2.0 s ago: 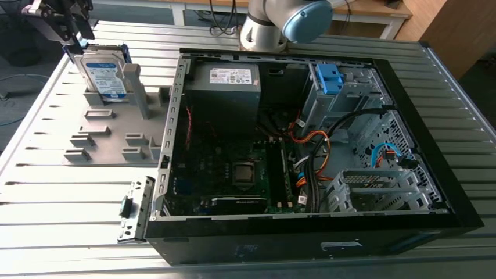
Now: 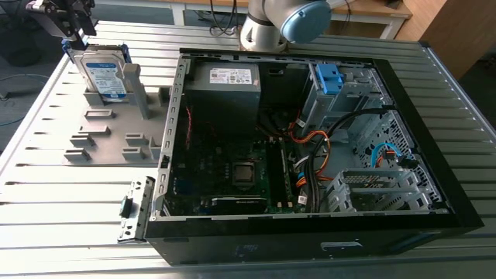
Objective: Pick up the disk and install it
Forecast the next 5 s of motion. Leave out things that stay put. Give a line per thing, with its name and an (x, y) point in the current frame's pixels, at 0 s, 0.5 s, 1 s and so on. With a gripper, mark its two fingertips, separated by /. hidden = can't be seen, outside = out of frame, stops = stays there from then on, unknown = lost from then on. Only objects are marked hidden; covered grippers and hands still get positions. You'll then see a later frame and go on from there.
black two-finger gripper: (80, 50)/(91, 35) (80, 49)/(91, 35) (80, 49)/(91, 35) (77, 48)/(89, 34) (77, 49)/(87, 35) (79, 52)/(89, 38) (82, 54)/(90, 40) (84, 57)/(92, 43) (86, 59)/(93, 46) (87, 62)/(94, 48) (88, 65)/(94, 51)

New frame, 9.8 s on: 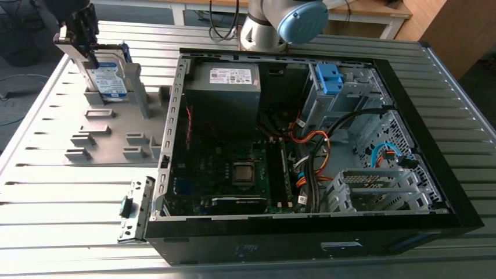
hard disk in blue caddy: (104, 74) (103, 72) (103, 70) (102, 68) (102, 67) (101, 66) (101, 64) (100, 63) stops
black two-finger gripper: (91, 68)/(95, 60) (91, 66)/(94, 58) (90, 65)/(93, 56) (89, 63)/(92, 54) (88, 61)/(91, 53) (88, 60)/(91, 52) (88, 59)/(91, 50) (87, 57)/(90, 49) stops

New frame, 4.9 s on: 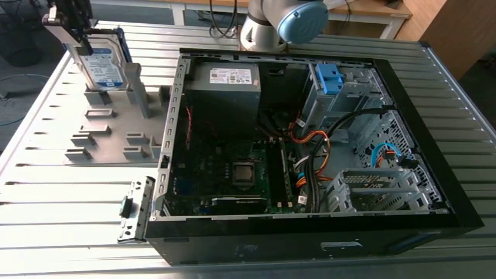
hard disk in blue caddy: (99, 60) (99, 58) (98, 57) (98, 56) (98, 55) (97, 53) (96, 52) (96, 50) (95, 49) stops
black two-finger gripper: (85, 54)/(88, 46) (84, 53)/(87, 44) (84, 51)/(87, 43) (83, 50)/(86, 41) (82, 48)/(85, 40) (81, 47)/(85, 38) (81, 45)/(84, 37) (80, 44)/(83, 35) (79, 42)/(82, 34) stops

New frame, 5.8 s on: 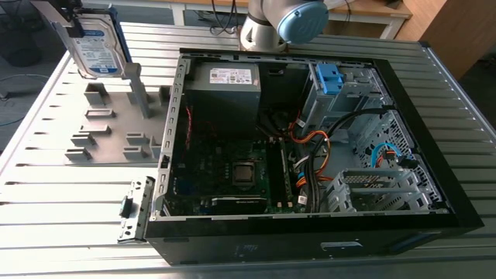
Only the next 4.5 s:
hard disk in blue caddy: (94, 44) (93, 43) (93, 42) (92, 40) (92, 39) (91, 37) (90, 36) (90, 34) stops
black two-finger gripper: (76, 36)/(79, 28) (75, 35)/(78, 27) (75, 33)/(78, 25) (74, 32)/(77, 23) (73, 30)/(76, 21) (72, 28)/(75, 20) (71, 26)/(74, 18) (71, 25)/(74, 16) (70, 23)/(73, 14) (68, 21)/(72, 12)

